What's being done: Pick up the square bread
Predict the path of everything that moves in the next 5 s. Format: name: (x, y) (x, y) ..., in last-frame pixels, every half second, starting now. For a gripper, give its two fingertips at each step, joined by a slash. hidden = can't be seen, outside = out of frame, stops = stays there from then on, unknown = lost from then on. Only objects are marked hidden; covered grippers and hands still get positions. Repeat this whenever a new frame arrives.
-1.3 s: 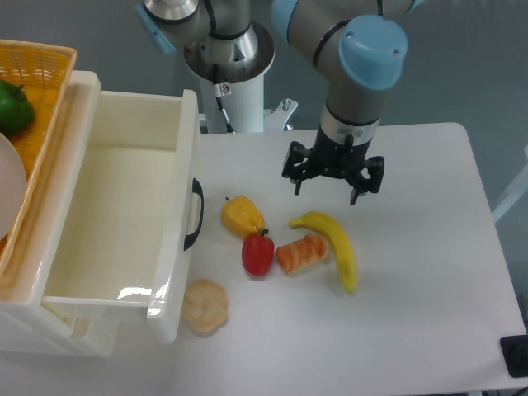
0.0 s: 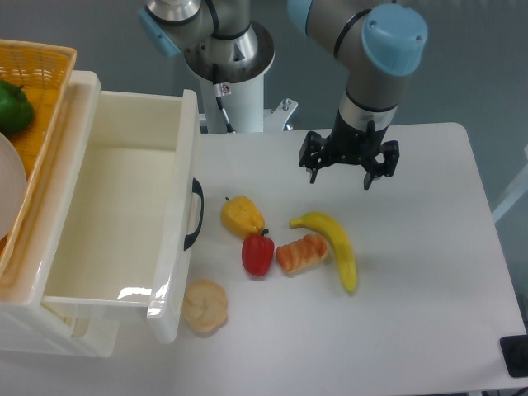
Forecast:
golden-brown ridged bread: (302, 253) (302, 253) (302, 253) (302, 253) (302, 253) (302, 253) (302, 253) (301, 253) (301, 253) (307, 251) (315, 243)
gripper: (365, 185)/(315, 178) (361, 196)/(313, 192) (357, 218)/(311, 204) (343, 244)/(308, 215) (328, 261)/(299, 228) (320, 262)/(293, 229) (311, 264)/(284, 231) (312, 267)/(285, 235) (309, 264)/(289, 241) (303, 254)/(303, 254) (318, 234)/(318, 234)

